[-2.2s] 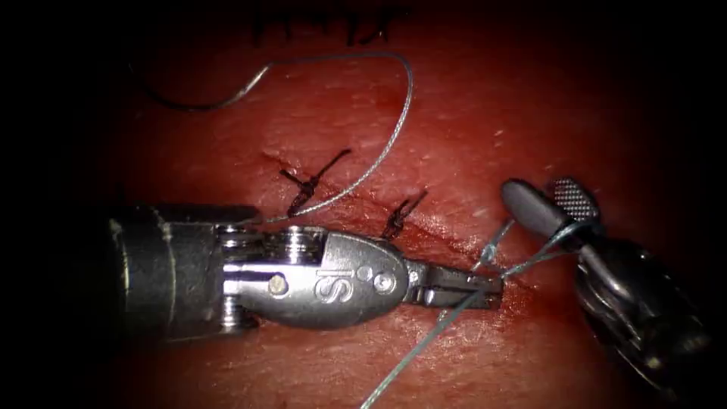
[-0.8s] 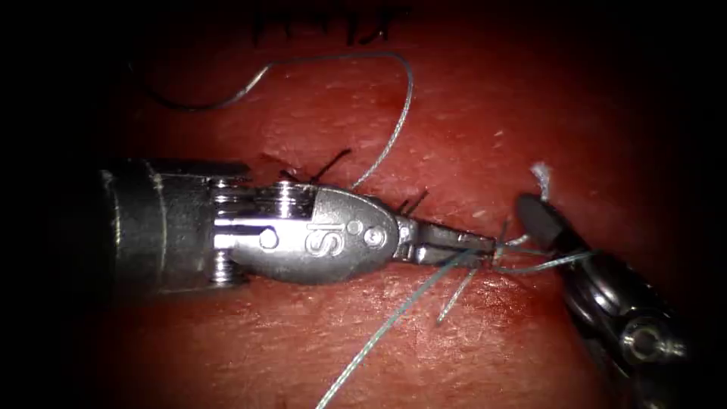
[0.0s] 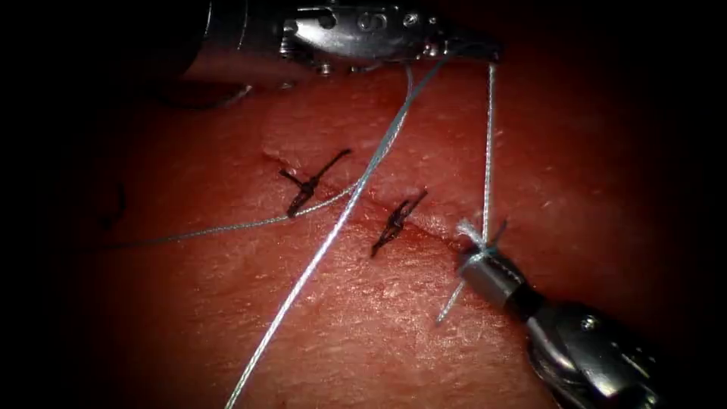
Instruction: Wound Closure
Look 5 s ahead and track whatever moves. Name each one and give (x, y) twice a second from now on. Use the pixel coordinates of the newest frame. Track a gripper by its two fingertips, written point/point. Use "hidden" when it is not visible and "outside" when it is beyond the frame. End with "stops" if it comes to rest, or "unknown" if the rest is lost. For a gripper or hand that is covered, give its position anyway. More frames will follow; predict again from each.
green suture thread: (358, 187) (361, 176) (369, 180) (375, 184) (373, 184) (342, 166) (312, 148) (304, 148) (296, 148) (290, 150) (290, 157)
short green suture tail: (477, 244) (459, 281) (444, 290) (441, 318) (438, 329) (423, 298) (407, 266) (405, 261) (403, 255) stops
left gripper: (500, 49)/(498, 59) outside outside outside outside outside (462, 2)/(460, 19) (468, 4)/(467, 25) (473, 6)/(473, 30) (481, 11)/(482, 37) (496, 27)/(496, 53)
right gripper: (462, 261)/(473, 251) (441, 292)/(449, 284) (417, 293)/(425, 285) (402, 343)/(411, 334) (389, 361)/(399, 352) (495, 342)/(520, 312) (601, 323)/(642, 273) (532, 277)/(579, 223) (464, 231)/(517, 174) (406, 197)/(463, 137) (397, 200)/(441, 151)

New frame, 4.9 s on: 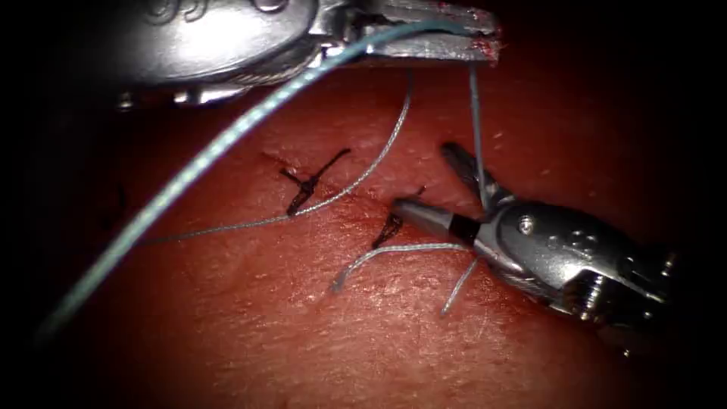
green suture thread: (290, 157) (290, 159) (290, 142) (352, 165) (369, 204) (381, 210) stops
short green suture tail: (402, 251) (402, 251) (406, 249) (406, 249) (406, 249) (406, 249) (406, 249) (406, 249) (408, 257) (426, 263) (438, 273)
left gripper: (498, 25)/(498, 50) (488, 38)/(488, 66) (473, 7)/(474, 33) outside (210, 11)/(258, 126) (127, 183)/(143, 331) (304, 226)/(324, 327) (361, 228)/(376, 302) (375, 256)/(379, 280) (416, 265)/(416, 282) (449, 277)/(449, 296)
right gripper: (394, 206)/(446, 147) (410, 177)/(419, 167) (477, 226)/(530, 167) (530, 241)/(583, 180) (542, 245)/(593, 184) (538, 250)/(592, 190) (557, 235)/(619, 162) (443, 229)/(509, 140) (401, 266)/(462, 176) (390, 299)/(439, 216) (406, 261)/(444, 188)

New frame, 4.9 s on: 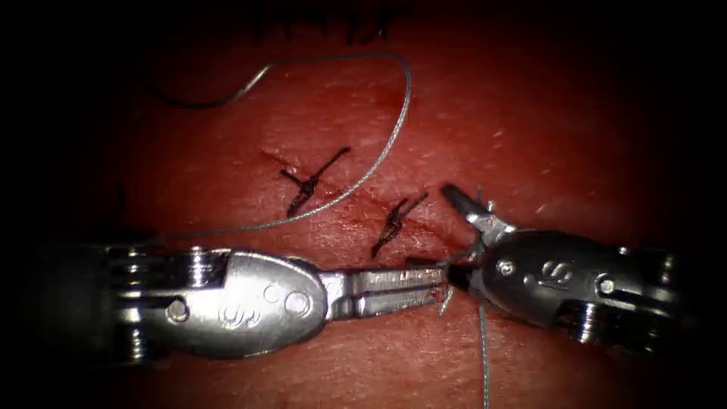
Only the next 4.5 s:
green suture thread: (378, 208) (375, 208) (370, 207) (367, 206) (367, 204) (364, 199) (359, 194) stops
short green suture tail: (437, 273) (439, 276) (437, 281) (430, 289) (381, 305) (252, 331) (225, 338) stops
left gripper: (446, 275)/(446, 294) (460, 283)/(460, 302) (463, 294)/(463, 312) (455, 309)/(456, 328) (398, 327)/(399, 346) (231, 322)/(240, 369) (131, 264)/(153, 377) (146, 227)/(170, 353) (186, 198)/(208, 321) (225, 169)/(247, 290)
right gripper: (407, 262)/(445, 189) (402, 256)/(441, 184) (388, 253)/(431, 183) (376, 241)/(408, 197) (398, 241)/(432, 190) (441, 259)/(495, 179) (550, 253)/(607, 174) (572, 263)/(627, 181) (568, 278)/(620, 192) (565, 293)/(613, 203)

